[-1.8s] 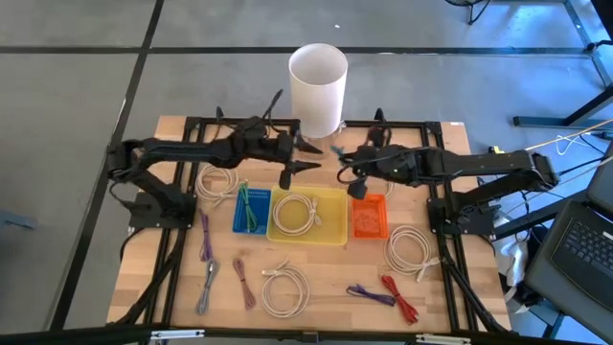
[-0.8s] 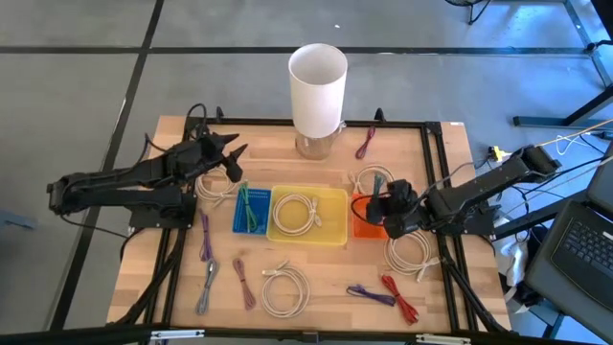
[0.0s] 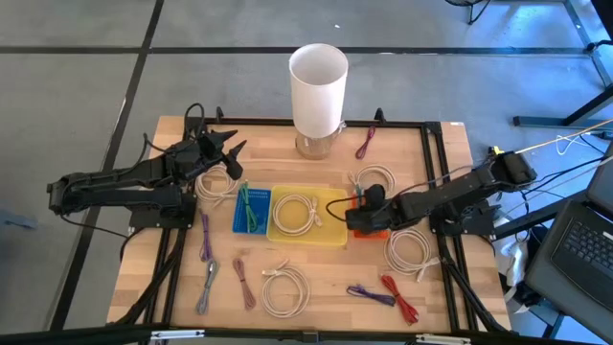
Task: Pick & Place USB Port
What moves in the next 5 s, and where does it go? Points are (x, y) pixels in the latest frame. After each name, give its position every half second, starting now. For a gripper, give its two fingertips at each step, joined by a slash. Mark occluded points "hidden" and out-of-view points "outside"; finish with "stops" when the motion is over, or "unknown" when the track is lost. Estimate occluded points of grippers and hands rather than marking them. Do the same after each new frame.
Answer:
coiled white cable: (374, 182) (374, 182) (374, 182) (374, 182) (374, 182) (374, 182) (374, 182) (382, 170) (370, 172) (358, 174) (349, 178)
robot's left gripper: (238, 131)/(246, 140) (238, 131)/(246, 140) (238, 132)/(246, 140) (238, 131)/(246, 140) (238, 131)/(246, 140) (243, 136)/(249, 145) (243, 136)/(250, 145) (244, 139)/(250, 148) (246, 142)/(252, 150) (282, 162)/(282, 173) (311, 186)/(305, 196)
robot's right gripper: (357, 211)/(358, 211) (358, 214)/(359, 214) (354, 215)/(364, 212) (354, 186)/(365, 180) (381, 172)/(391, 165) (383, 174)/(392, 167) (386, 177)/(393, 173) (396, 157)/(398, 156) (395, 143)/(396, 141) (359, 160)/(360, 158) (341, 164)/(342, 161)

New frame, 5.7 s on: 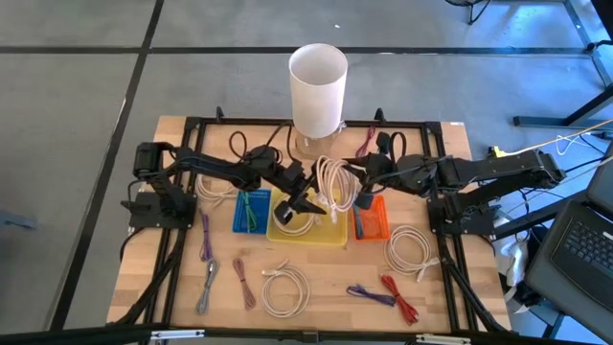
coiled white cable: (336, 184) (336, 183) (335, 182) (330, 178) (305, 171) (309, 184) (313, 197) (317, 208) (319, 210) stops
robot's left gripper: (334, 203)/(326, 213) (333, 203)/(330, 208) (331, 206)/(329, 209) (327, 198)/(326, 200) (309, 187)/(309, 190) (306, 211)/(305, 213) (315, 222)/(314, 224) (314, 228)/(313, 230) (320, 230)/(318, 232) (315, 222)/(310, 234) (309, 203)/(304, 219)
robot's right gripper: (341, 163)/(342, 161) (341, 163)/(342, 161) (341, 165)/(347, 150) (361, 164)/(376, 138) (376, 156)/(394, 133) (378, 153)/(397, 130) stops

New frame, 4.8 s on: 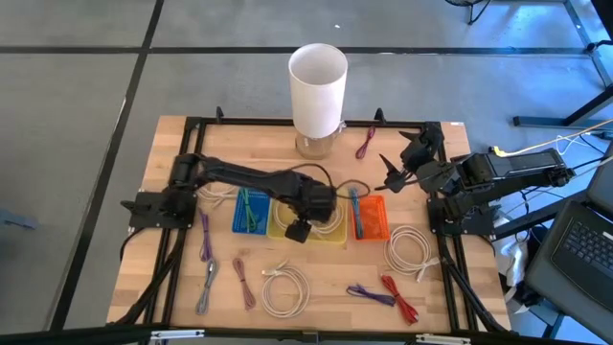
light purple cable bundle: (205, 237) (205, 237) (205, 237) (205, 237) hidden hidden hidden hidden (250, 178) (255, 188) (259, 199)
robot's left gripper: (316, 212)/(310, 227) (274, 178)/(275, 195) (225, 195)/(234, 204) (213, 220)/(225, 225) (200, 234)/(214, 237) (204, 235)/(215, 236) (209, 226)/(210, 227) (232, 193)/(233, 194) (249, 180)/(250, 180) (257, 191)/(257, 192) (261, 200)/(262, 200)

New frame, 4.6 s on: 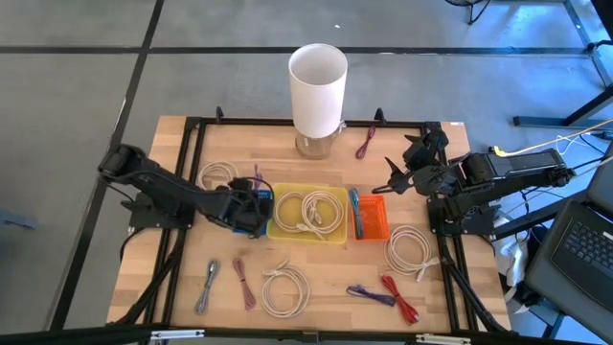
light purple cable bundle: (256, 191) (260, 201) stops
maroon cable bundle: (365, 143) (365, 143) (365, 143) (365, 143) (365, 143) (365, 143) (365, 143) (365, 143) (366, 142) (368, 159) (369, 188)
robot's left gripper: (257, 193)/(257, 193) (261, 201)/(261, 202) (260, 202)/(265, 203) (259, 189)/(268, 194) (233, 162)/(242, 169) (222, 154)/(231, 161) stops
robot's right gripper: (386, 157)/(405, 136) (387, 158)/(406, 137) (387, 158)/(406, 137) (387, 157)/(406, 137) (370, 155)/(391, 144) (367, 139)/(381, 137) (361, 144)/(373, 144) (359, 144)/(371, 144) (364, 141)/(365, 141) (371, 144)/(371, 144) (370, 193)/(370, 193)

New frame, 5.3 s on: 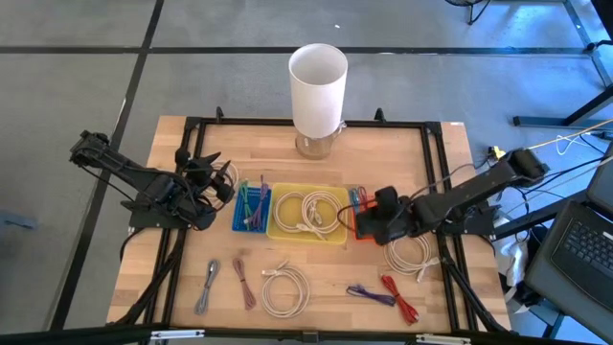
robot's left gripper: (222, 153)/(230, 160) (222, 154)/(231, 161) (222, 154)/(231, 161) (224, 160)/(232, 168) (216, 177)/(221, 186) (215, 191)/(219, 200) (222, 192)/(226, 200) (225, 193)/(228, 201) (223, 190)/(227, 196) (223, 187)/(227, 192) (221, 186)/(222, 187)
robot's right gripper: (367, 209)/(367, 209) (368, 213)/(368, 213) (362, 210)/(366, 209) (365, 193)/(377, 186) (376, 159)/(390, 151) (381, 149)/(394, 141) stops

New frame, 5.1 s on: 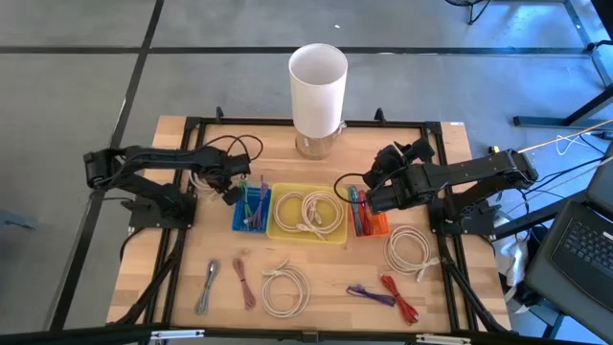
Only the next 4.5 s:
coiled white cable: (211, 176) (213, 163) (261, 189) (290, 201) (298, 205) stops
robot's left gripper: (220, 184)/(221, 185) (229, 172)/(229, 173) (267, 200)/(267, 201) (284, 214)/(284, 215) (292, 213)/(292, 214) (291, 222)/(290, 224) (280, 205)/(281, 219) (245, 204)/(254, 214) (226, 234)/(235, 241) (239, 266)/(234, 273)

